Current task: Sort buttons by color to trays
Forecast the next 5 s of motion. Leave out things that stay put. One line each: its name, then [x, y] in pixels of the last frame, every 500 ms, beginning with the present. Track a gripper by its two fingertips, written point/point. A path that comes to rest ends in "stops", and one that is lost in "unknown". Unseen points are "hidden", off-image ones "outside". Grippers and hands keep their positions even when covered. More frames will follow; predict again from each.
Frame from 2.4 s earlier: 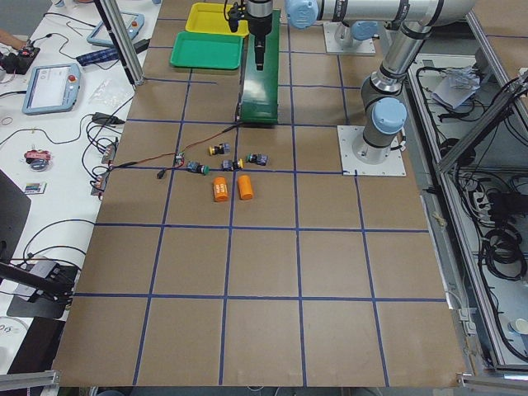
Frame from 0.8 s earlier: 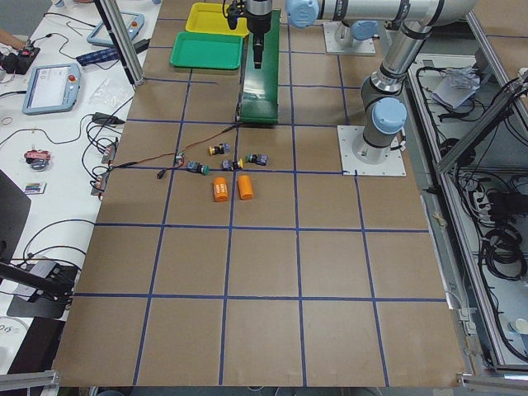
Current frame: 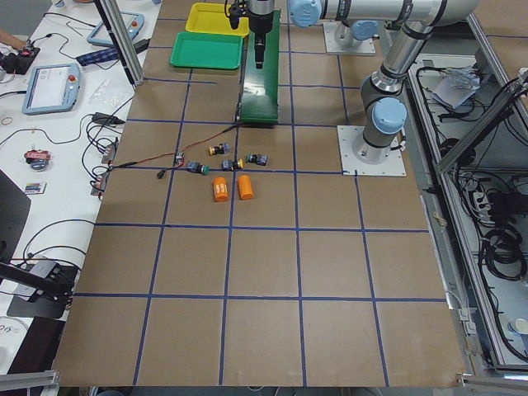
robot's left gripper: [259, 69]/[260, 52] [258, 72]/[259, 55] [254, 76]/[255, 59] [252, 80]/[253, 63] [252, 81]/[252, 64] [253, 81]/[253, 64] [249, 81]/[249, 64] [248, 83]/[247, 66] [249, 97]/[248, 80] [245, 136]/[238, 117] [226, 159]/[222, 140]

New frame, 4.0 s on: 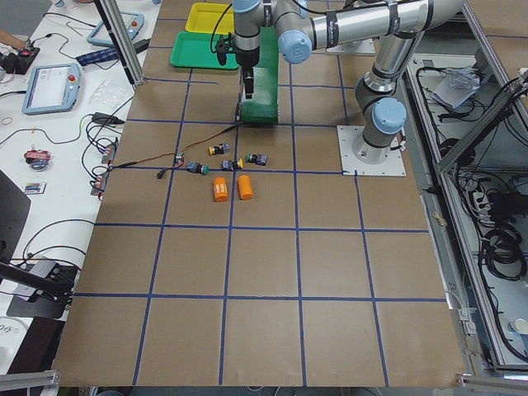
robot's left gripper: [249, 99]/[247, 82] [244, 138]/[237, 119] [225, 160]/[221, 141] [217, 185]/[216, 165] [213, 195]/[212, 175] [213, 196]/[214, 176] [214, 196]/[214, 176] [216, 197]/[216, 177] [217, 198]/[217, 178] [217, 199]/[217, 180] [218, 195]/[218, 184]

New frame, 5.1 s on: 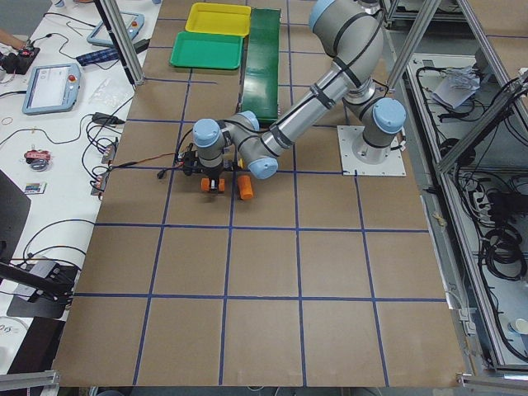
orange cylinder with white print: [213, 185] [223, 164] [233, 142] [243, 121] [251, 110] [258, 99] [261, 100] [262, 100] [262, 96] [262, 92] hidden
robot's left gripper: [217, 192]/[217, 181] [215, 166]/[218, 156] [230, 145]/[238, 137] [237, 125]/[248, 120] [247, 108]/[258, 106] [252, 103]/[264, 101] [256, 105]/[267, 103] [255, 103]/[274, 100] [251, 90]/[272, 86] [244, 92]/[262, 82] [241, 132]/[248, 114]
robot's right gripper: outside outside outside outside outside outside outside outside outside [262, 3]/outside [265, 12]/[258, 3]

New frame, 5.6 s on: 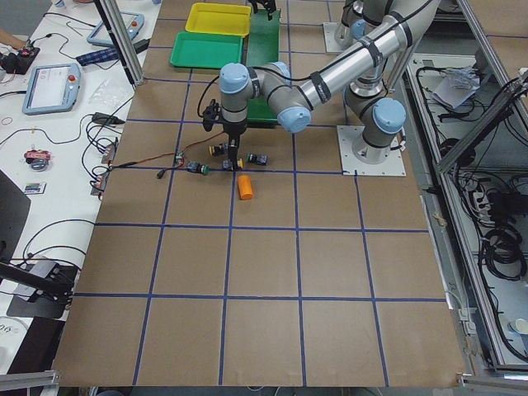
orange cylinder with white print: hidden hidden hidden [263, 74] [264, 71] [264, 68] [263, 65] [263, 62] [263, 59] [263, 56] hidden
plain orange cylinder: [245, 187] [245, 187] [245, 187] [245, 187] [245, 187] [246, 187] [246, 187] [246, 187] [245, 187] [244, 181] [249, 154]
robot's left gripper: [235, 160]/[237, 141] [236, 182]/[239, 162] [239, 191]/[241, 171] [240, 195]/[241, 175] [242, 195]/[242, 175] [243, 196]/[243, 177] [243, 196]/[243, 176] [243, 195]/[243, 175] [243, 197]/[243, 177] [239, 188]/[239, 169] [231, 141]/[237, 123]

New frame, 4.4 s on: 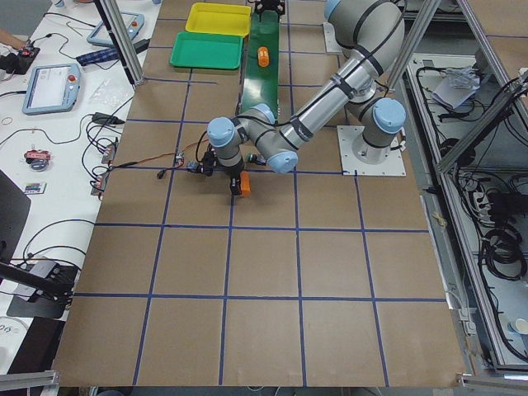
orange cylinder with white print: [263, 56] hidden hidden hidden hidden hidden hidden hidden [265, 34] [265, 31] [265, 29]
plain orange cylinder: [243, 184] [248, 157] [253, 130] [257, 108] [260, 103] [258, 102] [257, 101] hidden hidden hidden hidden
robot's left gripper: [239, 191]/[240, 172] [232, 146]/[236, 128] [243, 123]/[248, 106] [254, 116]/[256, 100] [256, 111]/[257, 95] [256, 109]/[257, 92] [255, 100]/[256, 82] [238, 113]/[238, 96] [233, 134]/[231, 116] [227, 147]/[225, 129] [222, 156]/[220, 139]

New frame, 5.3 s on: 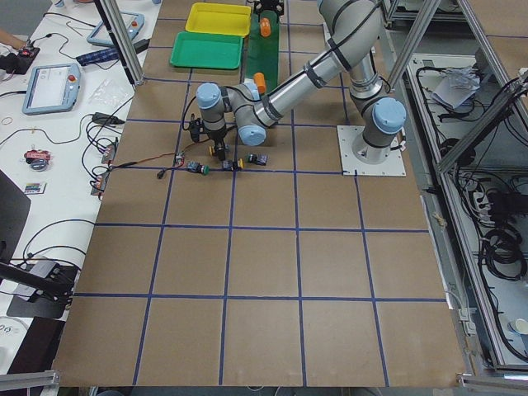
orange cylinder with white print: [265, 27] [265, 24] [266, 21] [266, 19] [266, 17] [266, 16] [266, 15] [266, 14] [266, 13] [266, 12] hidden
plain orange cylinder: [259, 83] [260, 80] [260, 77] [260, 74] [260, 70] [261, 67] [261, 64] [261, 61] [261, 58] [261, 55] [261, 52]
yellow push button: [219, 149] [218, 146] [222, 134] [237, 107] [247, 101] [253, 104] [253, 103] [253, 102] [253, 98] [254, 95] [254, 92]
robot's left gripper: [223, 159]/[220, 142] [222, 155]/[220, 146] [220, 140]/[219, 134] [235, 106]/[235, 100] [254, 106]/[254, 100] [253, 109]/[253, 103] [254, 110]/[254, 99] [254, 105]/[255, 89] [241, 125]/[242, 108] [221, 150]/[225, 132] [202, 165]/[210, 147]

